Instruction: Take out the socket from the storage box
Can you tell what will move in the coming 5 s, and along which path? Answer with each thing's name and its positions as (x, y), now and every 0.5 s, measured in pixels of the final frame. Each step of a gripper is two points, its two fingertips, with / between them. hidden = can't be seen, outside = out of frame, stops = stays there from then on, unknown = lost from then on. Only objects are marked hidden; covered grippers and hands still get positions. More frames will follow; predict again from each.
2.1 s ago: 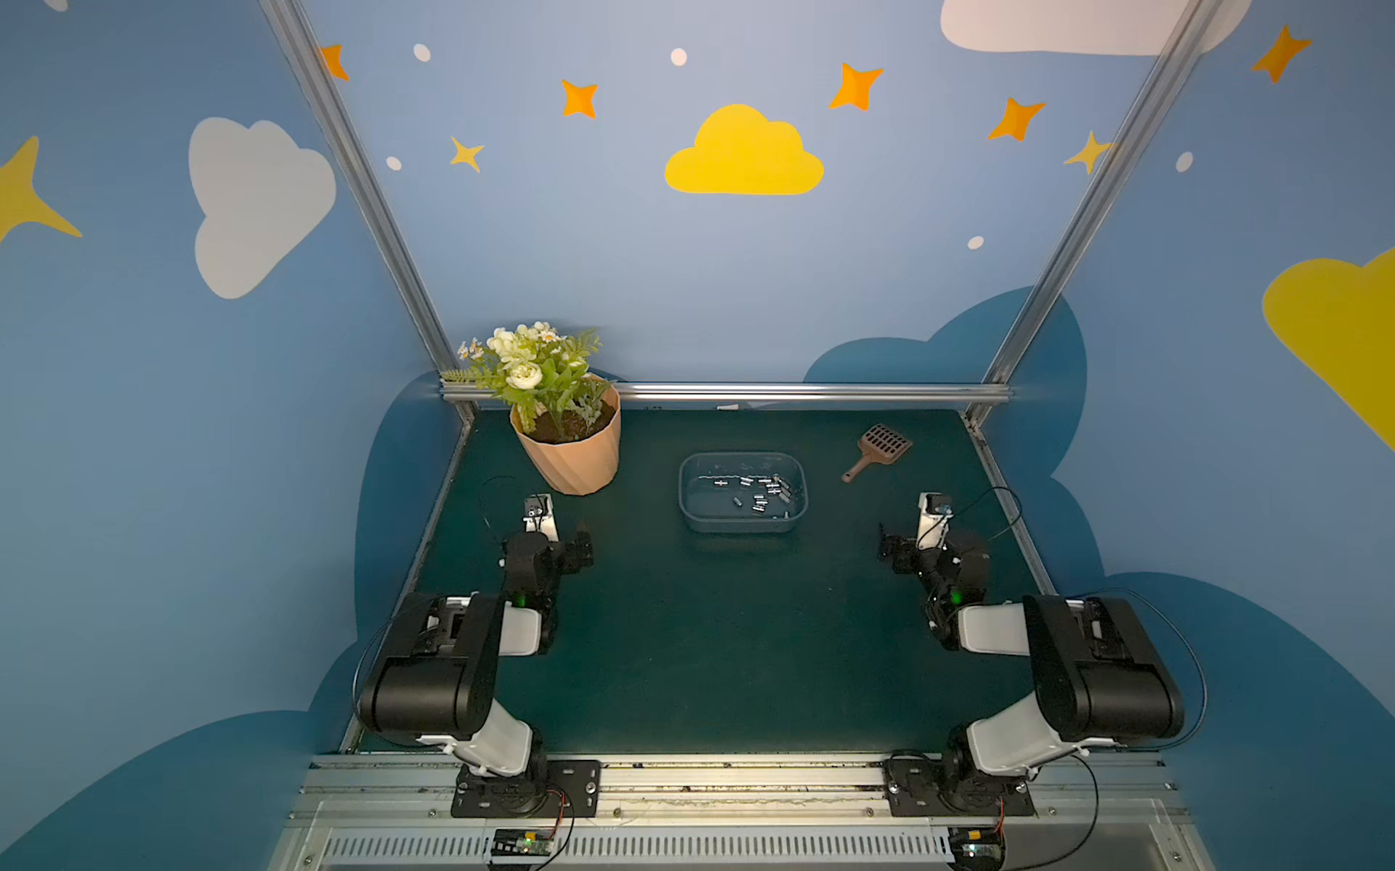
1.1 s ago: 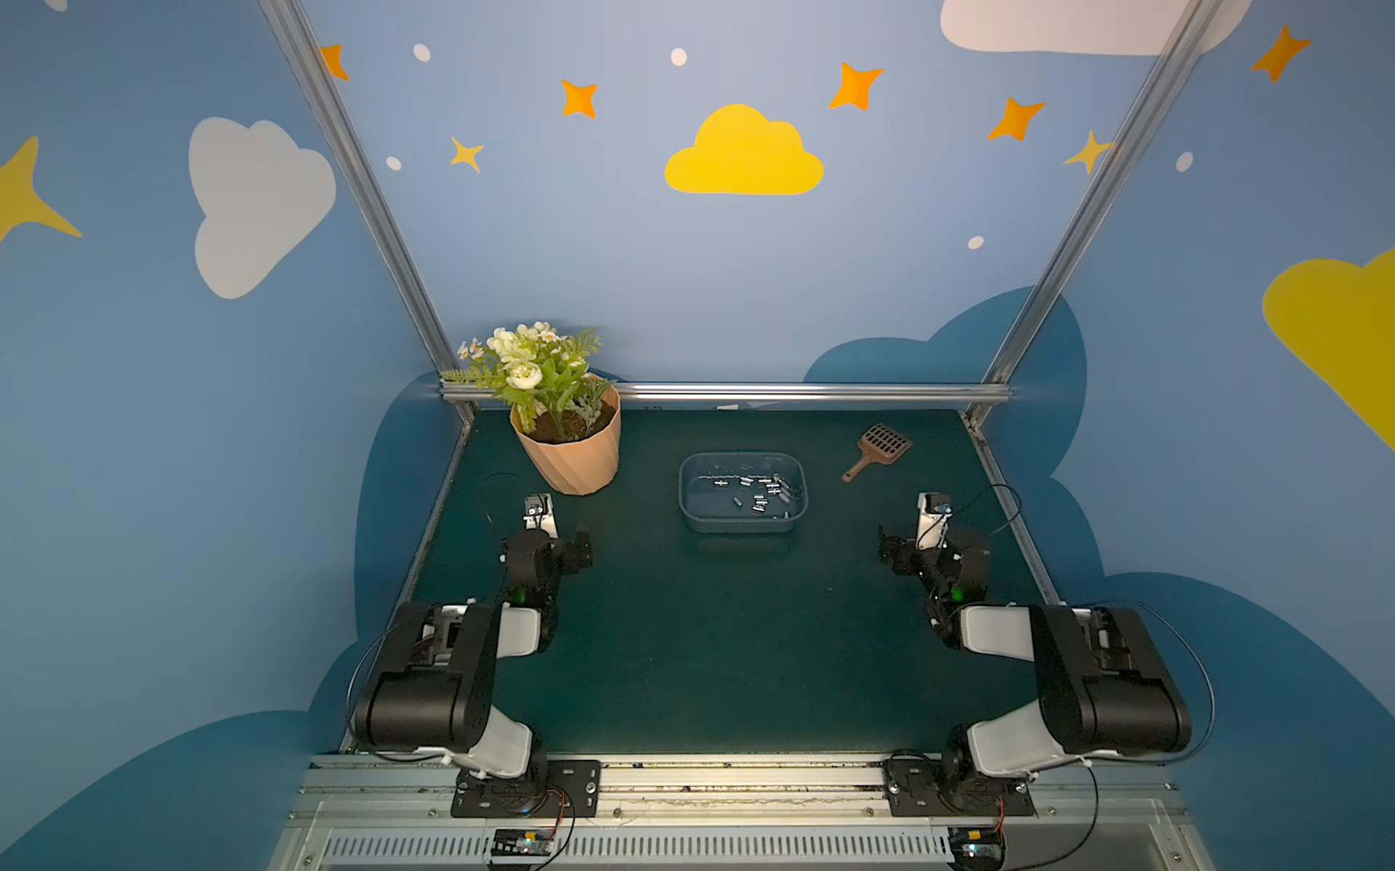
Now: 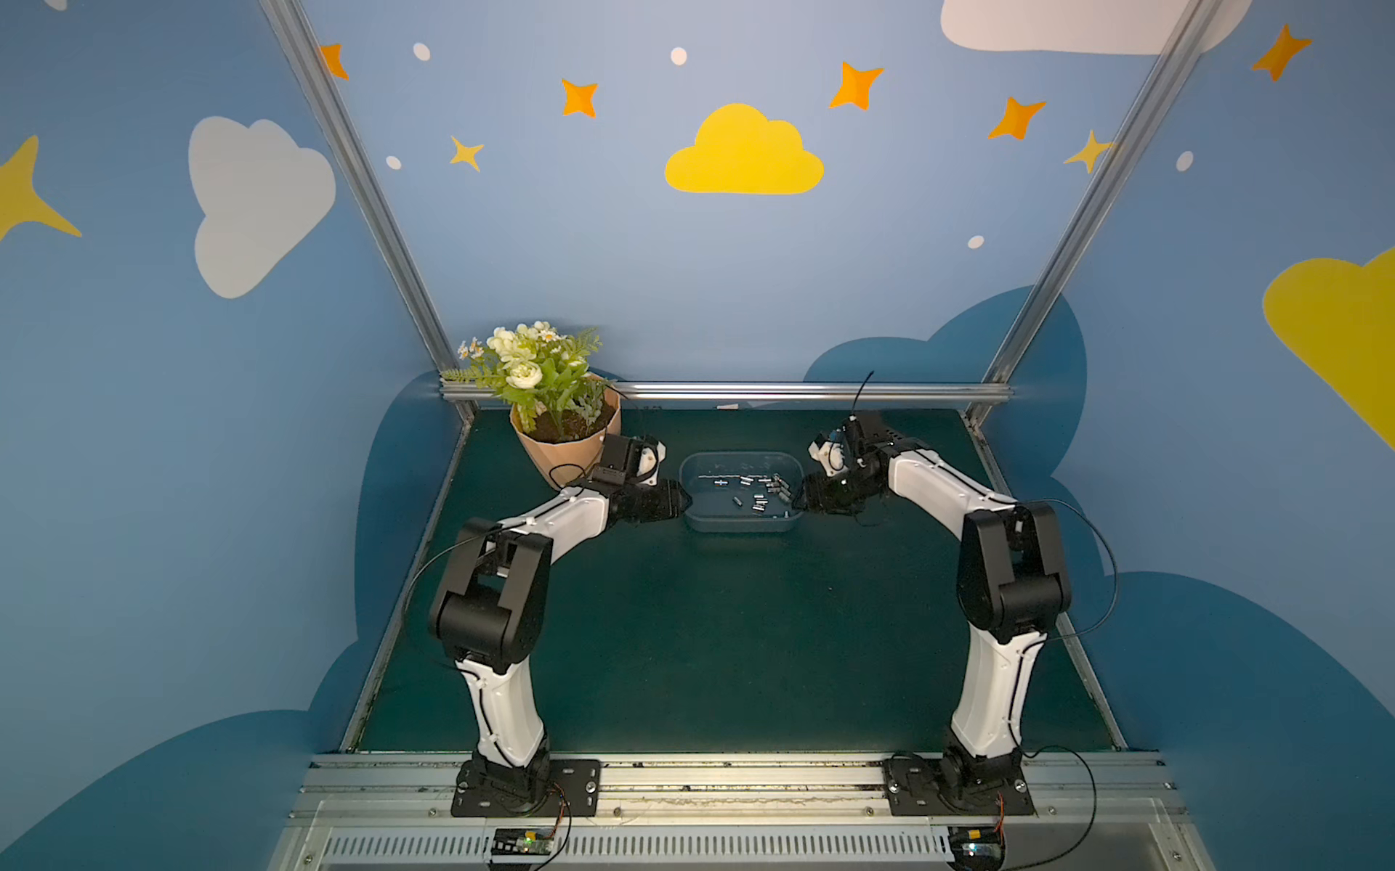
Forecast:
translucent blue storage box: (743, 492) (745, 492) (752, 517) (747, 572) (739, 598) stops
small metal socket: (765, 483) (767, 483) (773, 506) (776, 561) (769, 587) (767, 592) (767, 592) (767, 592) (767, 592) (768, 586) (793, 564)
small metal socket: (776, 486) (778, 486) (786, 508) (785, 565) (780, 590) stops
small metal socket: (778, 479) (780, 479) (787, 502) (783, 553) (778, 575) (776, 579) (776, 579) hidden hidden hidden (776, 579)
small metal socket: (782, 494) (785, 494) (793, 517) (790, 572) (784, 588) stops
left gripper: (691, 496)/(689, 505) (695, 496)/(687, 501) (701, 523)/(693, 529) (695, 584)/(684, 590) (687, 611)/(674, 618) (681, 592)/(671, 604) (675, 559)/(669, 576) (667, 537)/(663, 552) stops
right gripper: (793, 499)/(798, 507) (798, 499)/(806, 503) (804, 523)/(813, 530) (799, 586)/(809, 590) (796, 617)/(809, 621) (798, 596)/(810, 604) (789, 575)/(800, 585) (760, 591)/(773, 594) (758, 594)/(772, 594) (764, 586)/(771, 587) (790, 562)/(797, 564)

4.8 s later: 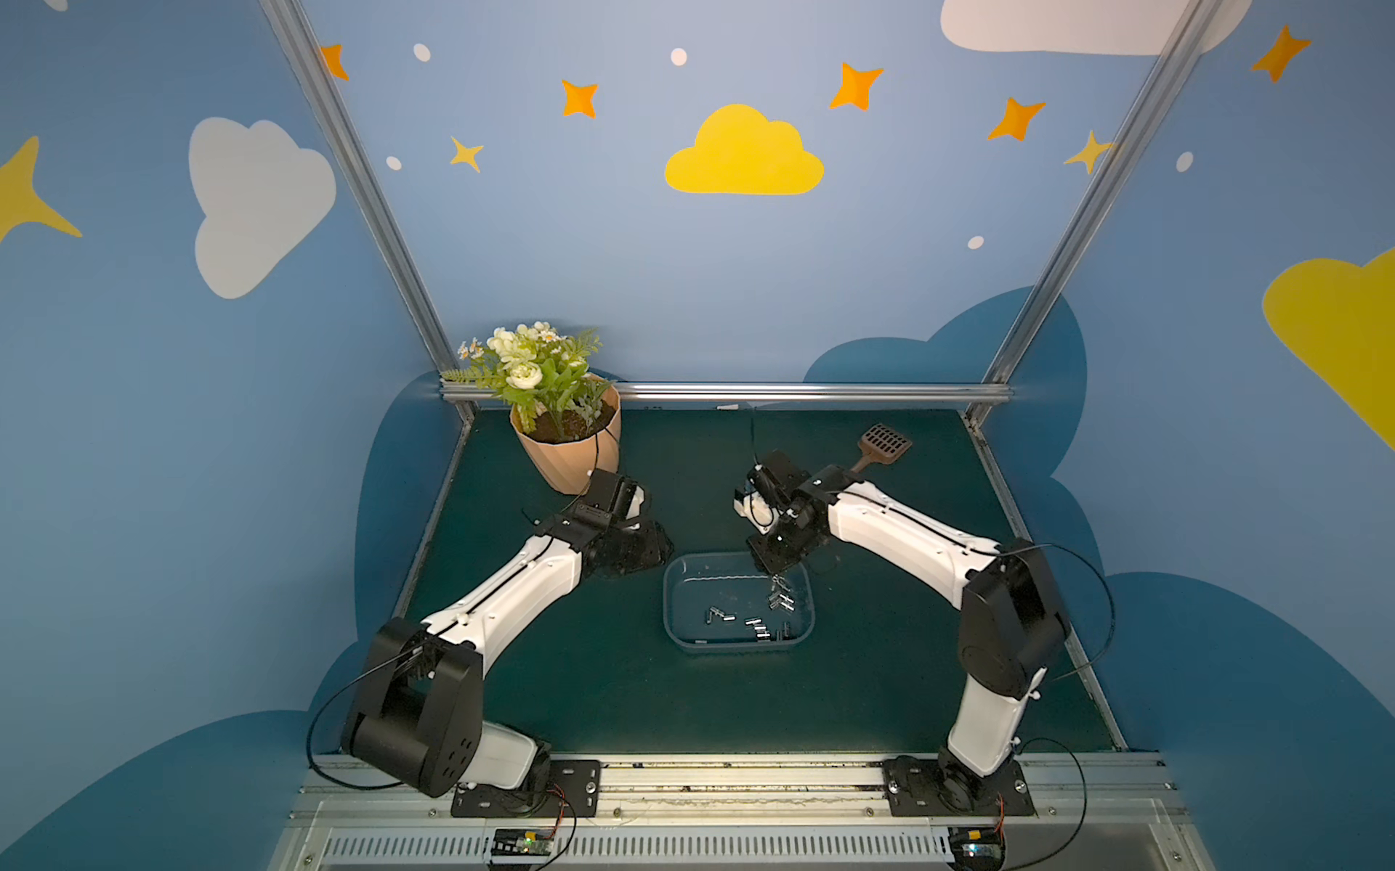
small metal socket: (769, 573) (839, 547) (841, 573) stops
left gripper: (671, 544)/(667, 560) (676, 547)/(671, 562) (686, 553)/(679, 568) (691, 561)/(684, 576) (694, 565)/(687, 580) (708, 557)/(700, 573) (736, 564)/(727, 578) (772, 586)/(761, 595) (783, 593)/(772, 600) stops
right gripper: (767, 571)/(774, 573) (835, 544)/(844, 547) (837, 571)/(846, 573) stops

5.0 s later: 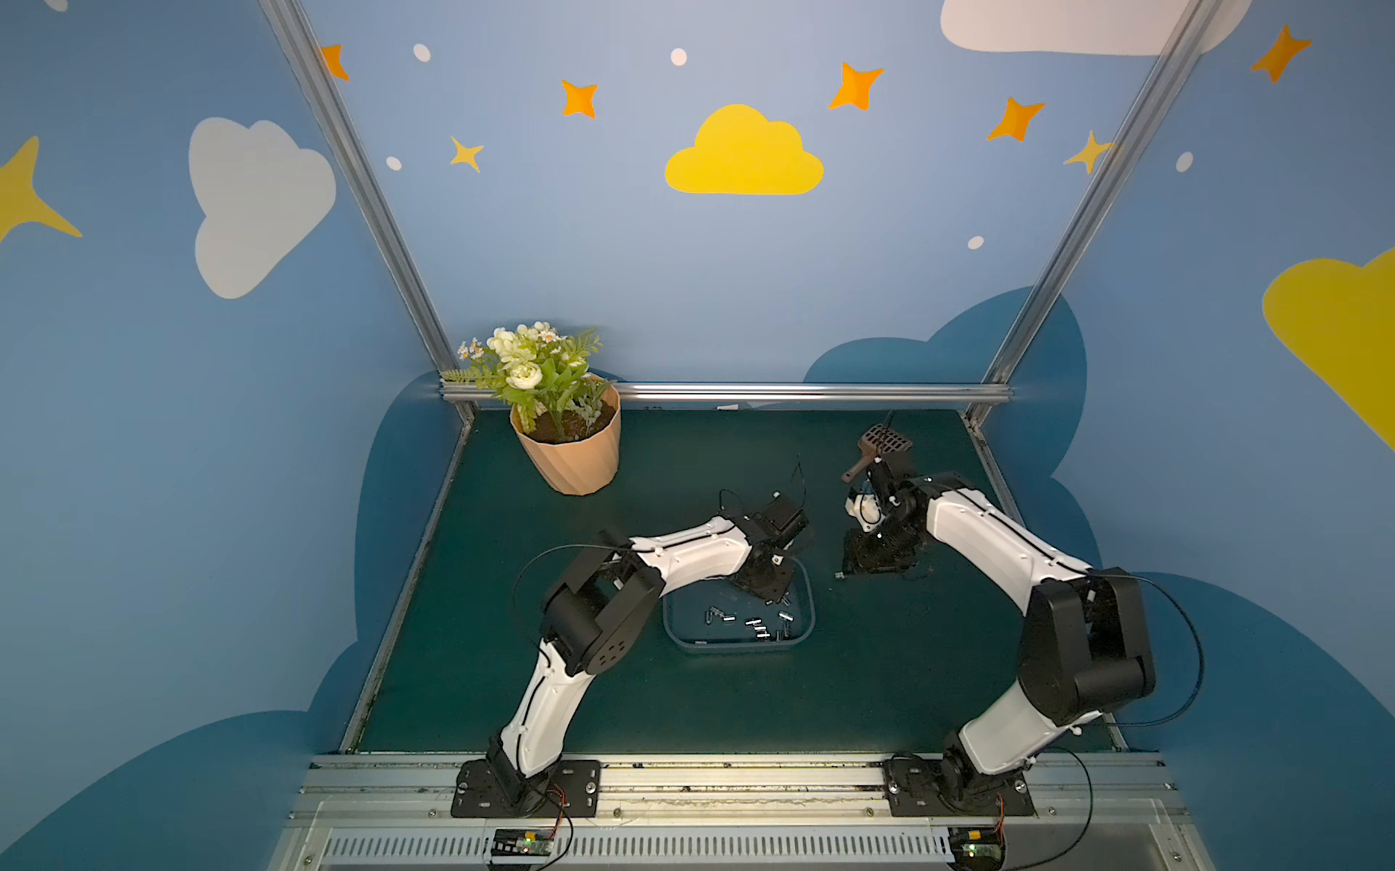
left gripper: (782, 597)/(776, 601) (780, 599)/(776, 603) (745, 562)/(739, 566) (647, 551)/(643, 555) (630, 564)/(623, 566) stops
right gripper: (844, 566)/(854, 573) (844, 566)/(854, 573) (844, 566)/(854, 573) (837, 560)/(848, 566) (833, 562)/(844, 568) (835, 564)/(846, 571) (835, 566)/(846, 573) (808, 568)/(818, 574) (788, 570)/(799, 576) (778, 574)/(790, 577) (769, 578)/(782, 579)

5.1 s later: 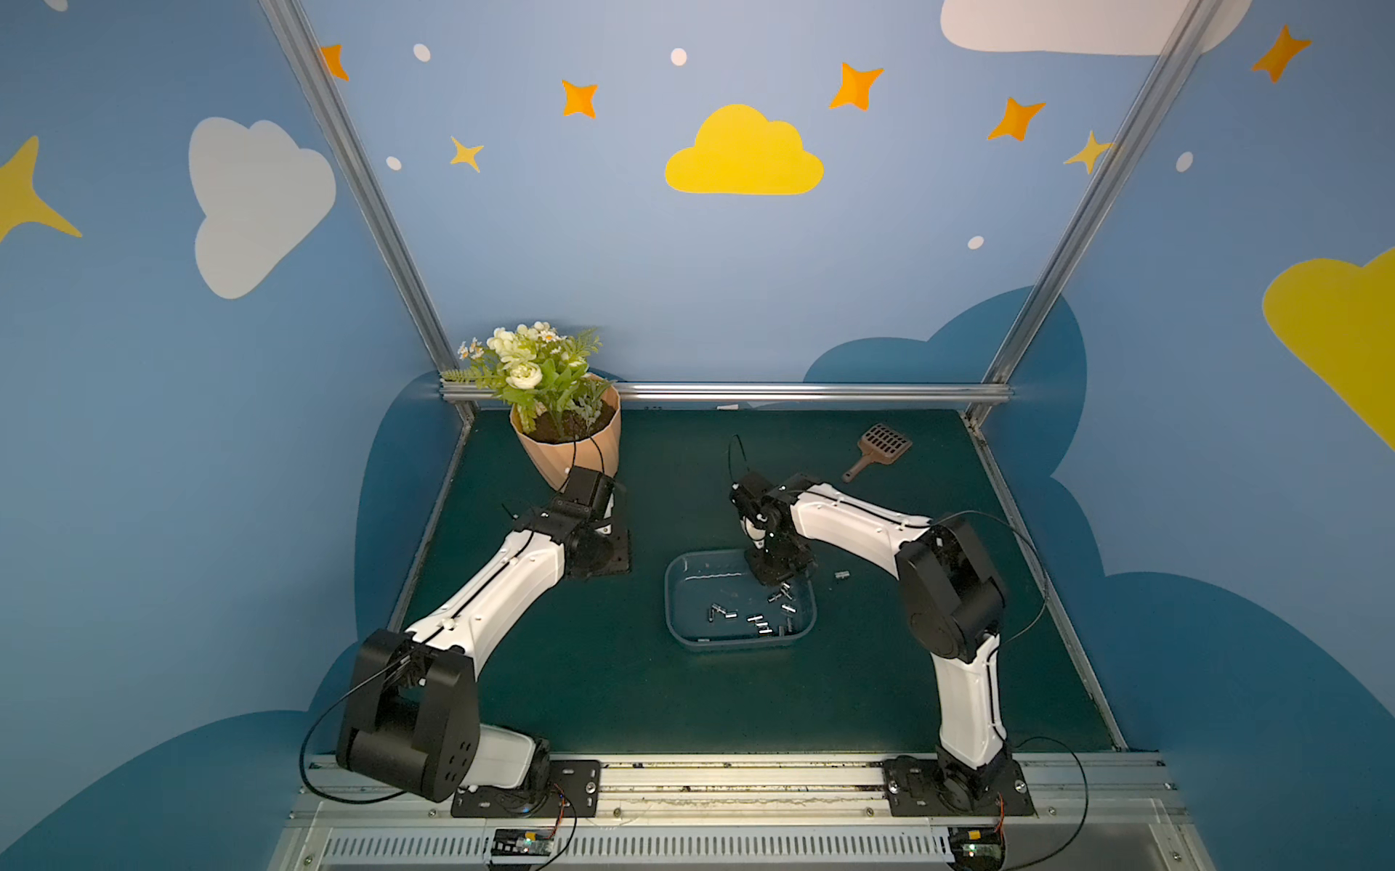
small metal socket: (776, 579) hidden hidden hidden hidden hidden hidden hidden (865, 573) stops
left gripper: (628, 564)/(615, 571) (630, 568)/(617, 575) (632, 573)/(619, 579) (632, 573)/(619, 579) (632, 573)/(619, 579) (634, 573)/(621, 579) (636, 571)/(623, 577) (636, 571)/(623, 577) (636, 569)/(623, 575) (672, 542)/(662, 555) (712, 560)/(703, 573)
right gripper: (767, 579)/(780, 579) (767, 579)/(778, 577) (767, 579)/(774, 579) (769, 575)/(776, 575) (822, 553)/(828, 553) (861, 573)/(868, 575) (861, 573)/(868, 573) (859, 573)/(870, 573) (859, 567)/(872, 571) stops

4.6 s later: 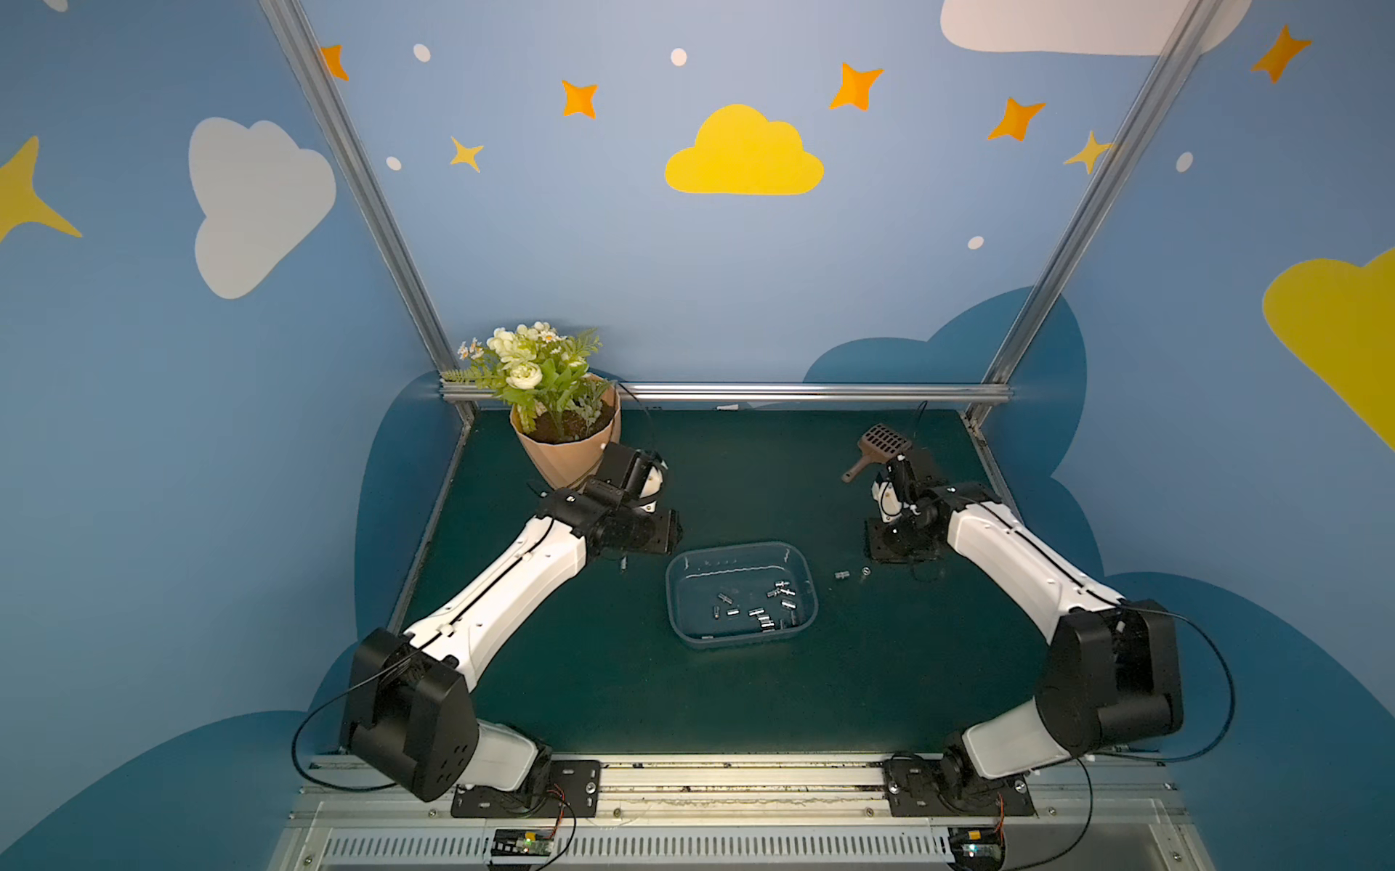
left gripper: (680, 536)/(671, 551) (720, 567)/(711, 579) (761, 598)/(750, 606) (781, 612)/(770, 618) (772, 601)/(761, 605) (767, 594)/(756, 599) (776, 592)/(765, 597) (791, 581)/(780, 586) (785, 585)/(777, 588) (781, 577)/(774, 579) (777, 561)/(771, 564)

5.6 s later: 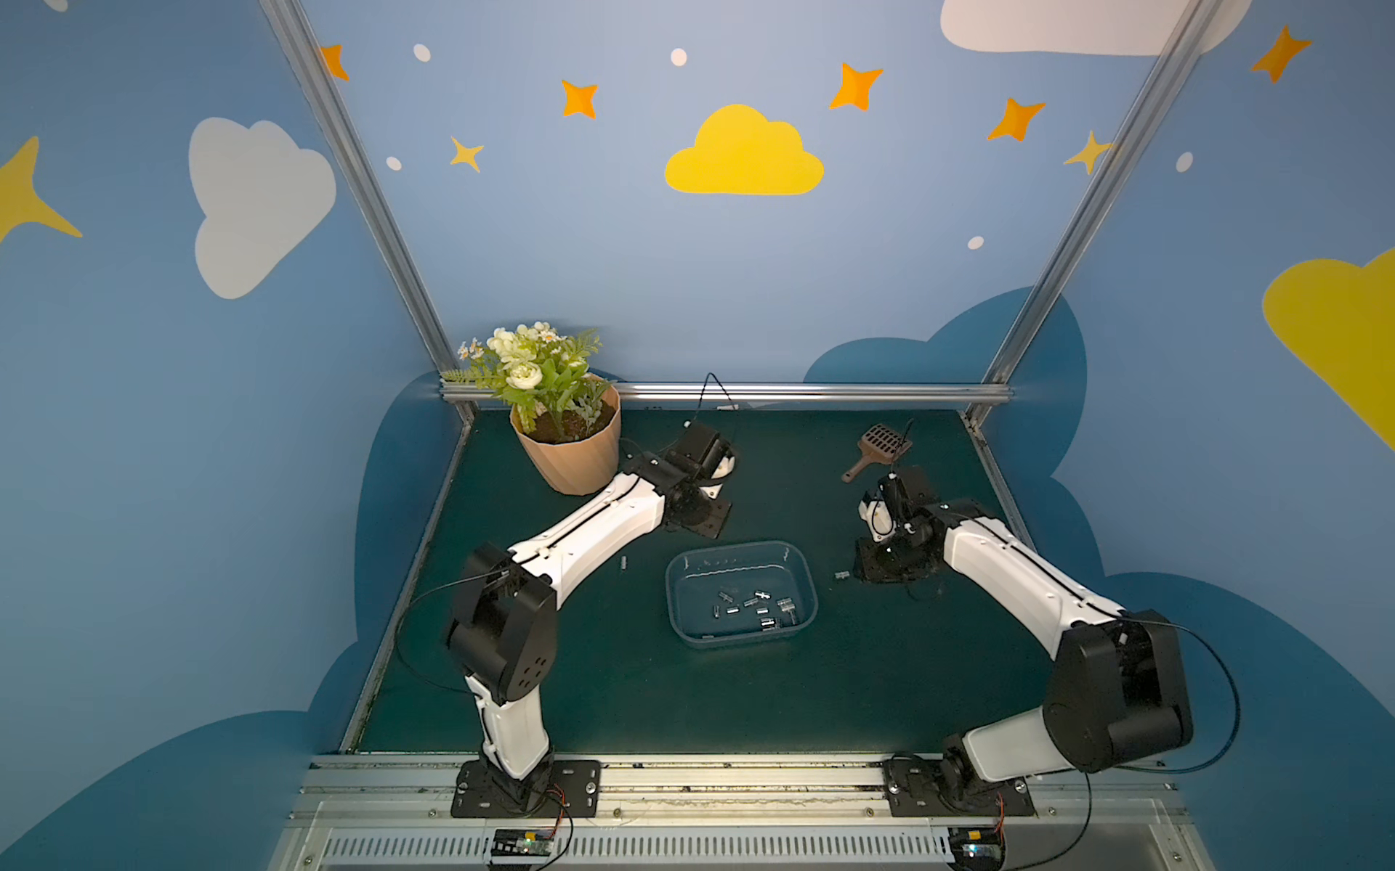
left gripper: (717, 533)/(711, 536) (641, 542)/(635, 545) (607, 552)/(601, 554) (610, 561)/(604, 563) (612, 562)/(602, 564) (613, 544)/(600, 547) (620, 539)/(607, 543) (639, 557)/(626, 562) (644, 565)/(631, 572) stops
right gripper: (854, 573)/(865, 579) (850, 574)/(861, 581) (848, 575)/(859, 581) (848, 575)/(859, 581) (848, 575)/(859, 581) (834, 571)/(845, 579) (805, 571)/(816, 580) (753, 582)/(765, 590) (724, 594)/(737, 600) stops

